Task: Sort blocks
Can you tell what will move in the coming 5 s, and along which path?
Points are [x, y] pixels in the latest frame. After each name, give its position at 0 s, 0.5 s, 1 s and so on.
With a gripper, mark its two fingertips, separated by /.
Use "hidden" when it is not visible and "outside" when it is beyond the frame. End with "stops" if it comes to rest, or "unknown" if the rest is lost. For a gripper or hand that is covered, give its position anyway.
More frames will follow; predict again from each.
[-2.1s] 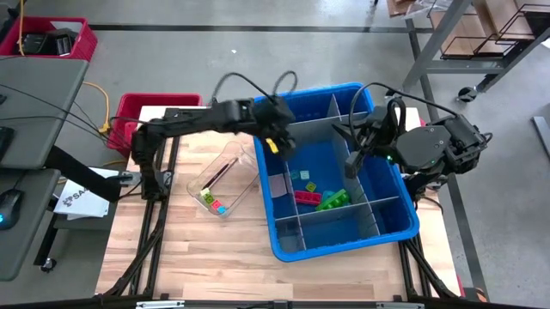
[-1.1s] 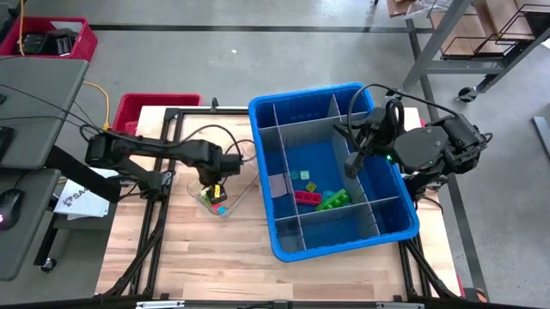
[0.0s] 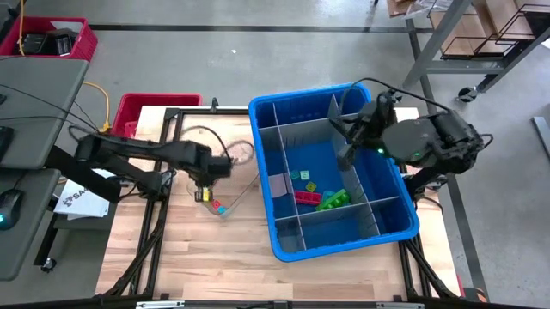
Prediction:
clear plastic container: [224, 179] [224, 179] [224, 179] [224, 179] [224, 179] [224, 179] [219, 188] [214, 197] [210, 198] [206, 195] [206, 195]
lime green block: [209, 198] [209, 198] [209, 198] [209, 198] hidden hidden hidden hidden hidden [206, 177] hidden
small red block: [216, 204] [216, 204] [216, 204] [216, 204] [216, 204] hidden hidden [223, 183] [220, 180] [215, 175] hidden
small blue block: [222, 209] [222, 209] [222, 209] [222, 209] [222, 209] [222, 209] [225, 199] [229, 189] [228, 181] [223, 175] [223, 175]
robot's left gripper: [208, 179]/[208, 179] [190, 189]/[190, 189] [186, 202]/[186, 203] [199, 196]/[193, 208] [206, 195]/[199, 208] [202, 204]/[201, 206] [181, 212]/[181, 212] [177, 218]/[177, 218] [192, 223]/[192, 223] [203, 225]/[202, 232] [199, 189]/[207, 197]
robot's right gripper: [329, 119]/[329, 119] [306, 134]/[306, 134] stops

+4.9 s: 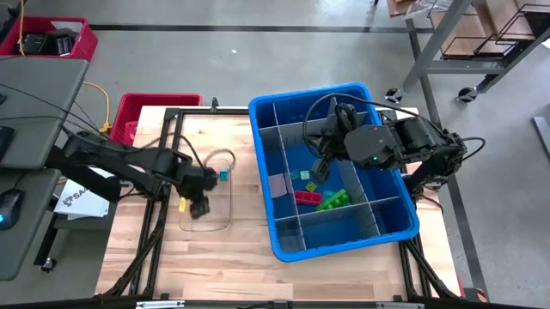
pale yellow-green block: hidden hidden hidden hidden hidden hidden hidden [296, 139] [293, 147] [290, 157] [290, 157]
robot's left gripper: [202, 198]/[206, 208] [204, 185]/[215, 187] [197, 182]/[208, 183] [197, 186]/[208, 186] [196, 186]/[207, 185] [203, 183]/[207, 183] [204, 163]/[208, 163] [278, 143]/[281, 146] [297, 146]/[305, 156] [240, 133]/[252, 145] [210, 166]/[210, 183]

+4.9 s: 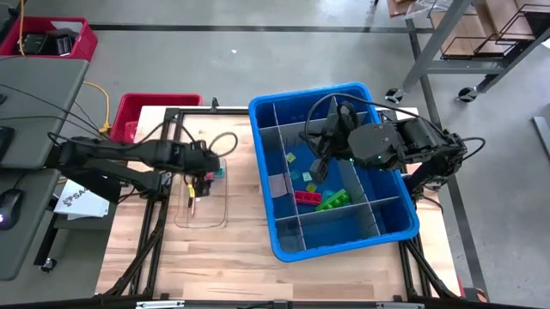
small blue block: [218, 173] hidden hidden hidden hidden hidden hidden hidden hidden [297, 187] [297, 187]
mint green block: [307, 177] [307, 177] [307, 177] [307, 177] [307, 177] [307, 177] [307, 177] [310, 177] [313, 177] [323, 177] [325, 177]
robot's left gripper: [212, 163]/[213, 180] [212, 172]/[211, 187] [219, 173]/[218, 186] [220, 174]/[219, 187] [222, 180]/[221, 186] [222, 184]/[222, 184] [212, 164]/[212, 164] [285, 153]/[285, 153] [305, 157]/[307, 163] [246, 149]/[249, 161] [203, 173]/[203, 184]

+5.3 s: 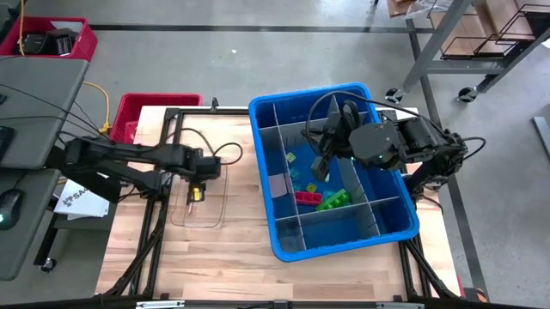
lime green block: hidden hidden hidden [225, 171] [279, 150] [294, 163] [296, 181] stops
robot's left gripper: [202, 174]/[202, 185] [200, 173]/[203, 183] [202, 178]/[203, 180] [207, 177]/[207, 177] [280, 151]/[280, 151] [292, 148]/[293, 158] [230, 158]/[238, 164] [207, 178]/[217, 180] [215, 174]/[225, 176] stops
robot's right gripper: [302, 131]/[302, 131] [302, 129]/[302, 129] [301, 124]/[301, 124] [300, 124]/[300, 124] [300, 124]/[300, 124] [300, 125]/[300, 125] [301, 126]/[301, 126] [302, 124]/[302, 124] [302, 121]/[302, 121] stops

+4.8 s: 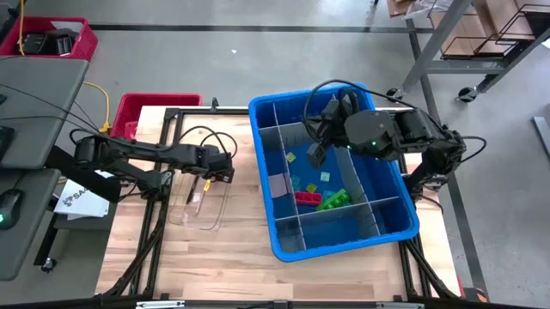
clear plastic container: [198, 193] [199, 192] [199, 190] [199, 189] [199, 189] [199, 189] [199, 189] [199, 189] [199, 189] [196, 184] [196, 182]
pale pink pen: [203, 196] [206, 194] [210, 193] [213, 191] [213, 191] [213, 191] [213, 191] [213, 191] [213, 191] [212, 187] [227, 171]
robot's left gripper: [210, 171]/[221, 174] [214, 170]/[224, 172] [218, 172]/[228, 175] [218, 170]/[224, 172] [243, 145]/[247, 148] [305, 137]/[309, 151] [268, 144]/[278, 164] [201, 168]/[219, 176] [202, 184]/[216, 182] [210, 185]/[217, 184] [214, 175]/[214, 175]

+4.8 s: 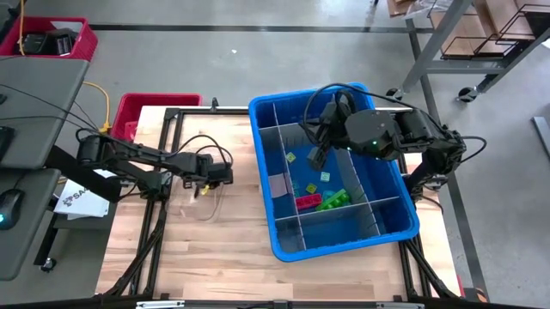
black pen: hidden hidden hidden [193, 173] [193, 173] [193, 173] [193, 173] [193, 173] [193, 173] [194, 174] [208, 171]
pale pink pen: [214, 188] [246, 145] [278, 103] [308, 71] hidden hidden hidden hidden hidden hidden hidden
robot's left gripper: [213, 183]/[214, 183] [218, 153]/[218, 153] [267, 96]/[267, 96] [308, 73]/[309, 74] [302, 75]/[311, 83] [243, 111]/[252, 121] [196, 161]/[208, 164] [189, 167]/[201, 168] [190, 171]/[200, 172] [194, 174]/[202, 177] [210, 169]/[211, 169]

